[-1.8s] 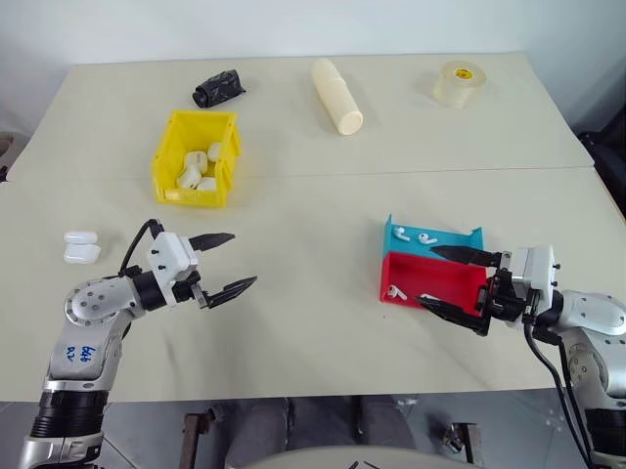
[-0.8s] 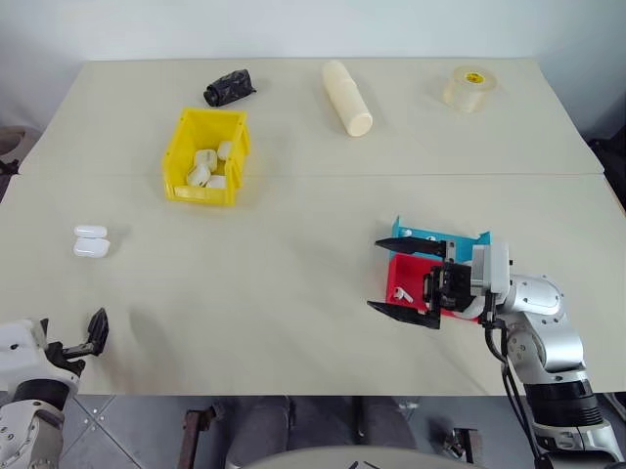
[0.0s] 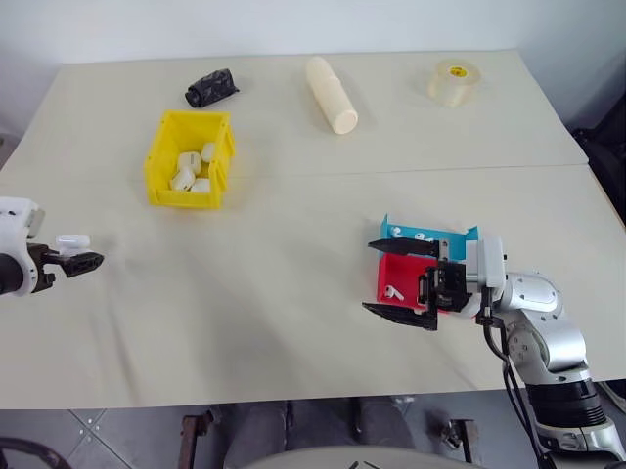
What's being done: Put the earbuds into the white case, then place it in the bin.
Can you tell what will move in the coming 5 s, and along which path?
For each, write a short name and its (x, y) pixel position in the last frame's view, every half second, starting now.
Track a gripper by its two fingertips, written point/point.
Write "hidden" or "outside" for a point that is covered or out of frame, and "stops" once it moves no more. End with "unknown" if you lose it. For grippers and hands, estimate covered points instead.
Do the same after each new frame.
white earbud charging case: (73, 251) (75, 250) (81, 246) (81, 247) (122, 253) (219, 264) (316, 274) (339, 282) (346, 287) (356, 290) (357, 288)
left gripper: (96, 257)/(104, 258) (89, 257)/(96, 259) (95, 254)/(102, 258) (97, 253)/(103, 257) (135, 253)/(144, 265) (225, 252)/(238, 284) (315, 250)/(333, 304) (337, 255)/(354, 313) (343, 261)/(357, 318) (352, 263)/(367, 320) (353, 262)/(368, 319)
right gripper: (368, 244)/(362, 304) (367, 246)/(360, 306) (366, 245)/(359, 304) (365, 244)/(358, 303) (384, 249)/(374, 306) (436, 265)/(418, 319) (487, 281)/(462, 333) (480, 288)/(457, 337) (448, 284)/(428, 329) (440, 290)/(428, 322) (433, 296)/(426, 312)

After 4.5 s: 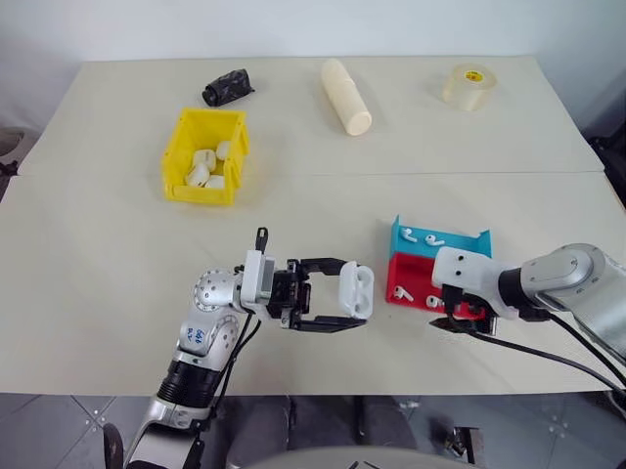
white earbud charging case: (356, 290) (357, 288) (352, 287) (346, 287) (346, 266) (348, 264) (348, 263) (345, 264) (336, 269) (340, 272) (350, 271)
white earbud: (435, 301) (434, 301) (428, 281) (419, 239) (387, 212) (370, 231) (359, 244) (354, 252) (343, 257) (345, 259) (355, 258)
left gripper: (352, 263)/(367, 320) (353, 262)/(368, 319) (348, 261)/(363, 317) (343, 261)/(358, 317) (344, 247)/(360, 297) (346, 246)/(362, 296) (346, 245)/(362, 296) (342, 246)/(358, 298) (333, 250)/(348, 297) (336, 254)/(351, 297) (346, 253)/(360, 296)
right gripper: (440, 290)/(428, 322) (433, 296)/(426, 312) (425, 274)/(419, 289) (414, 232)/(409, 247) (383, 202)/(376, 218) (367, 220)/(359, 237) (362, 230)/(353, 251) (381, 224)/(365, 267) (445, 244)/(424, 293) (467, 228)/(450, 273) (448, 211)/(437, 252)

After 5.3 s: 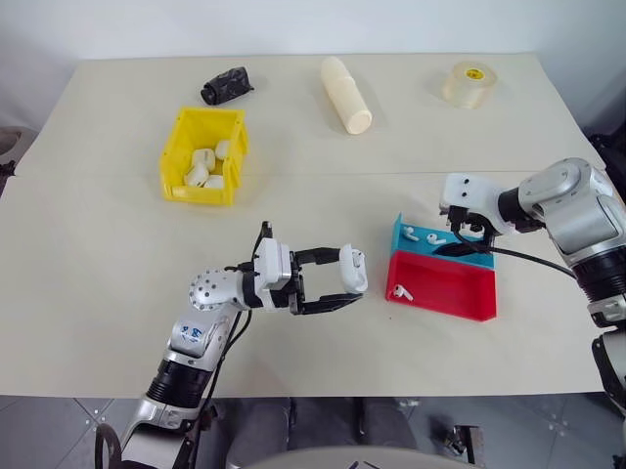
white earbud charging case: (353, 270) (355, 270) (356, 269) (355, 261) (357, 249) (359, 238) (353, 236) (320, 256) (330, 274) (329, 279) (263, 265)
white earbud: (358, 258) (360, 258) (361, 257) (360, 249) (362, 238) (365, 227) (359, 225) (328, 247) (336, 265) hidden hidden
white earbud: (435, 239) (433, 234) (431, 226) (420, 216) (401, 222) (383, 228) (364, 239) (330, 263) (335, 280) hidden hidden
left gripper: (349, 252)/(363, 294) (351, 251)/(365, 294) (352, 251)/(365, 294) (351, 243)/(365, 286) (353, 235)/(368, 276) (355, 226)/(372, 265) (350, 225)/(365, 263) (318, 241)/(327, 278) (329, 258)/(332, 294) (326, 261)/(332, 298) (256, 251)/(274, 284)
right gripper: (440, 214)/(432, 252) (434, 215)/(429, 243) (428, 216)/(425, 234) (415, 210)/(413, 223) (397, 216)/(394, 228) (379, 221)/(376, 234) (373, 232)/(370, 245) (395, 255)/(394, 261) (347, 261)/(346, 266) (348, 269)/(346, 277) (409, 240)/(393, 274)

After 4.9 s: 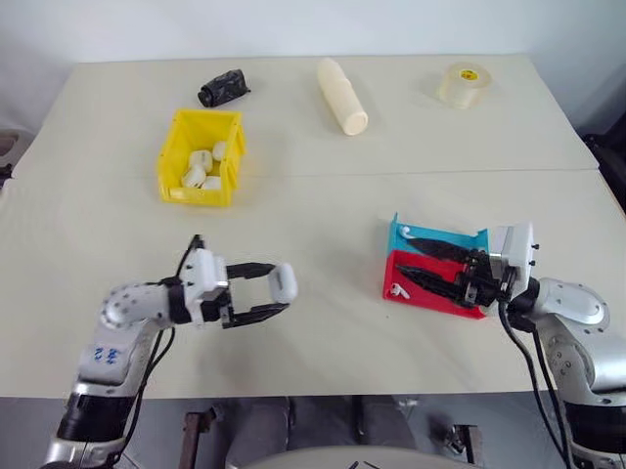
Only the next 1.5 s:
white earbud charging case: (283, 283) (207, 193) (187, 149) (196, 161)
left gripper: (277, 266)/(290, 304) (196, 192)/(226, 205) (174, 146)/(210, 151) (184, 148)/(222, 158)
right gripper: (407, 240)/(395, 266) (415, 233)/(392, 283) (416, 221)/(393, 272) (413, 218)/(389, 268)

